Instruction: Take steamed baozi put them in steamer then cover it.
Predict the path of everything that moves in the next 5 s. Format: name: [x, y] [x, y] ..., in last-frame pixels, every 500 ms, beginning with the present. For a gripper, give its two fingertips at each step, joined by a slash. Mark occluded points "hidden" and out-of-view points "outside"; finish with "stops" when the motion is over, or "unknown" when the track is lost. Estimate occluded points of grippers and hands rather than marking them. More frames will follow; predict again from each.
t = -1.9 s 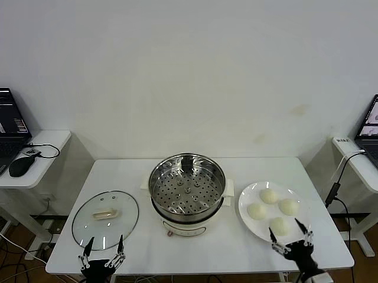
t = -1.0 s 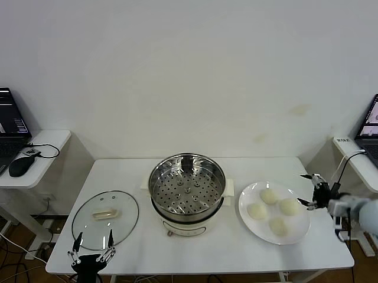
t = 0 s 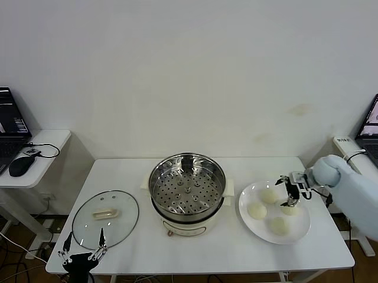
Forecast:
white baozi: [269, 196] [269, 196] [269, 195] [270, 195] [250, 172] [229, 150] [198, 157] [186, 167] [184, 169] stops
robot's left gripper: [70, 232]/[100, 228] [67, 231]/[97, 226] [66, 231]/[96, 227] [66, 232]/[96, 227] [71, 228]/[101, 224] [68, 228]/[98, 224] [67, 229]/[97, 225] [67, 228]/[97, 224] [67, 228]/[97, 224] [68, 225]/[98, 221] [72, 224]/[102, 222]
robot's right gripper: [274, 187]/[279, 207] [270, 187]/[274, 205] [269, 191]/[273, 204] [271, 187]/[274, 199] [265, 159]/[269, 172] [220, 140]/[226, 154] [186, 156]/[197, 166] [179, 166]/[191, 173] [177, 167]/[195, 175] [191, 151]/[208, 166] [239, 158]/[251, 179]

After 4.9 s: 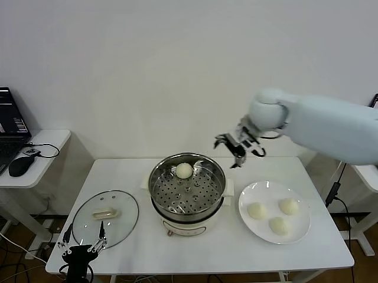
white baozi: [257, 211] [257, 211] [257, 211] [257, 210] [257, 210] [248, 204] [223, 191] [198, 177] [180, 172] [172, 179] [166, 185]
robot's left gripper: [71, 224]/[101, 222] [70, 223]/[100, 221] [64, 225]/[94, 223] [61, 226]/[91, 223] [62, 226]/[92, 224] [63, 225]/[93, 223] [66, 221]/[96, 219] [63, 219]/[93, 217] stops
robot's right gripper: [229, 154]/[242, 175] [262, 179]/[271, 202] [265, 194]/[273, 215] [257, 201]/[264, 221] [254, 204]/[260, 220] [259, 195]/[263, 207] [243, 161]/[247, 175] [196, 158]/[200, 172] [171, 174]/[173, 187] [166, 179]/[168, 194] [182, 166]/[188, 187]

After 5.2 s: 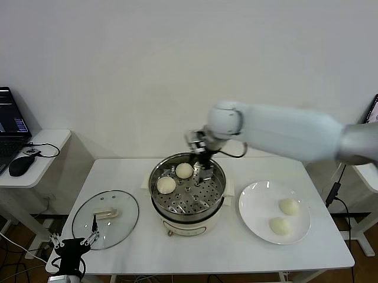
white baozi: [279, 226] [279, 226] [279, 226] [279, 222] [278, 214] [277, 205] [270, 179] [221, 159] [191, 178] [185, 193] [184, 198]
robot's left gripper: [63, 218]/[93, 215] [66, 220]/[96, 218] [65, 223]/[95, 222] [64, 224]/[95, 222] [63, 225]/[93, 223] [62, 225]/[93, 222] [62, 222]/[93, 220] [59, 222]/[90, 219] [54, 223]/[85, 219] stops
robot's right gripper: [203, 164]/[211, 185] [260, 182]/[270, 204] [276, 205]/[286, 227] [280, 215]/[289, 237] [277, 219]/[284, 237] [278, 214]/[283, 229] [266, 171]/[270, 186] [215, 154]/[221, 169] [186, 176]/[197, 187] [177, 193]/[192, 201] [177, 195]/[197, 204]

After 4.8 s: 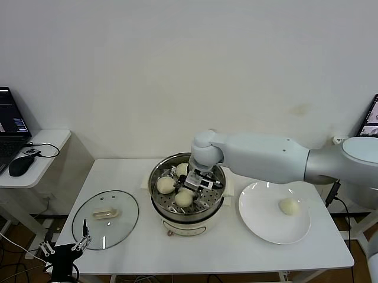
white baozi: [289, 206] [289, 206] [289, 206] [289, 206] [289, 206] [288, 205] [287, 204] [287, 201] [282, 182] [246, 160] [219, 166]
robot's left gripper: [51, 225]/[83, 220] [53, 222]/[84, 217] [55, 217]/[87, 213] [60, 216]/[91, 214] [56, 219]/[87, 216] [52, 220]/[84, 217] [52, 221]/[84, 218] [52, 221]/[83, 218] [53, 218]/[85, 216] [53, 214]/[85, 212] [50, 215]/[83, 212]
robot's right gripper: [177, 197]/[193, 204] [182, 183]/[203, 195] [222, 160]/[237, 179] [273, 174]/[282, 195] [293, 189]/[299, 211] [292, 195]/[298, 215] [288, 198]/[292, 216] [286, 198]/[289, 212] [284, 179]/[287, 194] [248, 152]/[251, 168] [210, 159]/[212, 175]

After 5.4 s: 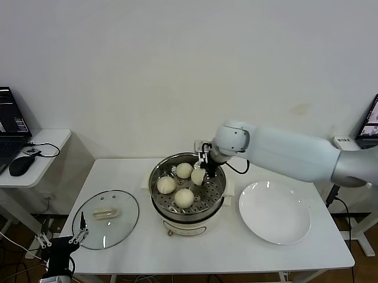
robot's left gripper: [48, 215]/[81, 212] [48, 215]/[81, 212] [48, 215]/[81, 212] [56, 219]/[87, 216] [61, 219]/[92, 217] [62, 206]/[85, 216] [83, 205]/[91, 219] [97, 204]/[101, 218] [98, 198]/[102, 212] [99, 194]/[103, 207] [100, 194]/[103, 204]
robot's right gripper: [202, 171]/[203, 185] [204, 175]/[204, 189] [206, 160]/[204, 181] [213, 145]/[201, 164] [247, 149]/[225, 161] [302, 183]/[277, 185] [332, 205]/[305, 202] [345, 216]/[316, 211] [349, 221]/[320, 215] [344, 222]/[315, 216] [338, 222]/[309, 218]

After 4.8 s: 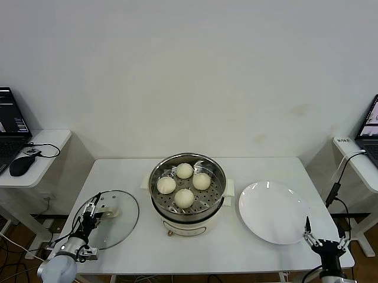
glass lid with cream handle: [105, 220] [105, 219] [97, 215] [86, 198] [108, 183] [152, 178] [177, 180] [187, 183] stops
robot's left gripper: [100, 193]/[104, 206] [101, 197]/[102, 203] [97, 196]/[97, 197] [72, 180]/[73, 181] [95, 159]/[96, 160] [142, 153]/[143, 155] [174, 153]/[174, 155] [187, 158]/[187, 160] [186, 157]/[186, 159] [186, 159]/[186, 161] [186, 157]/[186, 163]
robot's right gripper: [340, 222]/[311, 217] [334, 222]/[306, 217] [324, 221]/[297, 219] [315, 220]/[288, 219] [300, 220]/[273, 222] [286, 222]/[261, 224] [279, 223]/[255, 226] [278, 224]/[254, 228] [278, 225]/[254, 230] stops

